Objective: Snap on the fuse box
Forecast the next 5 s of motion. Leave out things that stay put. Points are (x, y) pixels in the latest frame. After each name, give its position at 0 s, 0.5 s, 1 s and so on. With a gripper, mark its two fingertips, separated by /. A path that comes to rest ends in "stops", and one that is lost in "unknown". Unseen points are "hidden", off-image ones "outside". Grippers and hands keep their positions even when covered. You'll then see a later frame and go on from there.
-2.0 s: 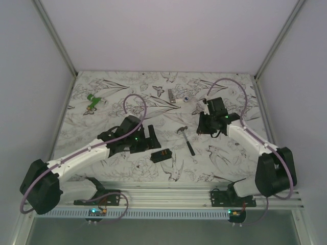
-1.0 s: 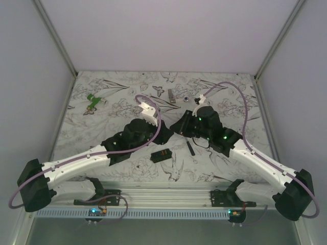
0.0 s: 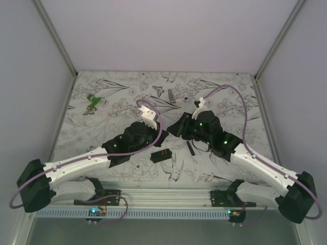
black fuse box: (161, 156) (161, 156) (161, 156) (161, 156) (161, 156) (161, 156) (161, 156) (161, 156) (161, 156) (163, 156) (173, 156)
small red fuse: hidden (166, 135) (170, 142) (171, 144) (171, 145) (171, 145) (171, 145) (173, 139) (177, 139) (177, 140) (176, 151)
robot's left gripper: (168, 132)/(168, 132) (165, 136)/(165, 136) (169, 144)/(170, 144) (170, 146)/(171, 146) (171, 146)/(171, 146) (171, 146)/(171, 147) (172, 147)/(172, 148) (161, 140)/(165, 144) (147, 150)/(150, 150) (150, 155)/(152, 155) (160, 156)/(163, 155)
robot's right gripper: (168, 128)/(174, 130) (171, 132)/(177, 126) (171, 145)/(172, 137) (171, 147)/(171, 142) (171, 146)/(171, 143) (172, 147)/(172, 144) (172, 146)/(172, 146) (174, 138)/(174, 138) (178, 139)/(178, 139) (178, 139)/(178, 139) (175, 149)/(175, 149)

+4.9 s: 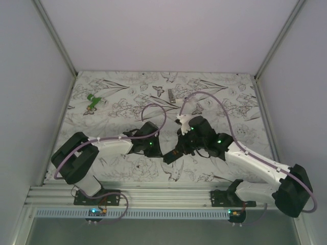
robot's left gripper: (160, 156)/(162, 156) (143, 154)/(154, 151) (130, 152)/(146, 148) (130, 152)/(145, 148) (130, 152)/(145, 148) (131, 153)/(146, 149) (133, 154)/(148, 149) (134, 154)/(149, 150) (135, 155)/(150, 150) (136, 155)/(150, 151) (136, 158)/(150, 152)
robot's right gripper: (176, 148)/(176, 148) (169, 157)/(169, 157) (167, 158)/(167, 158) (167, 157)/(167, 157) (167, 158)/(167, 158) (167, 157)/(167, 157) (168, 157)/(170, 156) (169, 156)/(170, 156) (169, 157)/(169, 157) (166, 157)/(166, 157) (161, 157)/(161, 157)

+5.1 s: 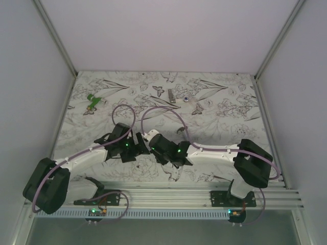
black fuse box: (167, 156) (166, 155) (167, 154) (168, 151) stops
robot's left gripper: (136, 159)/(149, 153) (145, 165)/(151, 162) (154, 162)/(159, 161) (156, 158)/(160, 156) (148, 154)/(156, 152) (132, 153)/(145, 148) (125, 150)/(141, 147) (121, 150)/(138, 146) stops
robot's right gripper: (160, 157)/(160, 157) (160, 160)/(165, 155) (176, 144)/(179, 143) (178, 148)/(179, 147) (173, 144)/(177, 143) (161, 149)/(165, 147) (159, 149)/(163, 147) (159, 148)/(162, 148) (160, 149)/(162, 148) stops

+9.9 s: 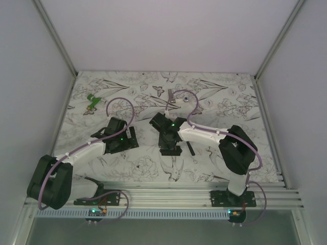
robot's left gripper: (122, 150)/(138, 146) (122, 150)/(138, 146) (122, 150)/(138, 145) (122, 150)/(138, 145) (122, 151)/(138, 146) (129, 151)/(144, 146) (133, 151)/(147, 146) (134, 150)/(148, 146) (134, 150)/(149, 146) (135, 150)/(149, 146) (142, 153)/(155, 151)
robot's right gripper: (163, 148)/(163, 148) (164, 149)/(164, 149) (163, 149)/(163, 149) (164, 150)/(164, 150) (167, 152)/(170, 152) (168, 150)/(170, 150) (168, 150)/(169, 150) (168, 151)/(168, 151) (169, 152)/(169, 152) (169, 152)/(169, 152) (167, 151)/(170, 150)

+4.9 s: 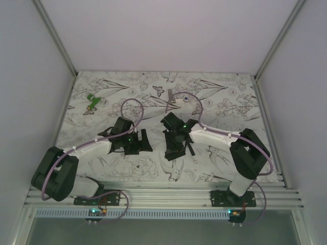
black fuse box: (175, 153) (175, 153) (172, 151) (167, 149) stops
small red fuse: hidden hidden (175, 147) (168, 143) stops
robot's left gripper: (139, 153)/(152, 150) (154, 150)/(163, 150) (163, 150)/(168, 150) (160, 152)/(165, 152) (160, 153)/(165, 152) (162, 152)/(165, 152) (162, 152)/(165, 151) (162, 152)/(164, 151) (148, 142)/(160, 140) (128, 136)/(144, 133) (127, 139)/(144, 136)
robot's right gripper: (167, 152)/(168, 152) (182, 153)/(185, 153) (181, 153)/(183, 153) (173, 147)/(176, 147) (166, 153)/(171, 153) (166, 153)/(169, 153) (166, 153)/(168, 153) (166, 153)/(167, 153) (167, 131)/(177, 130) (187, 114)/(203, 111) (190, 103)/(203, 100)

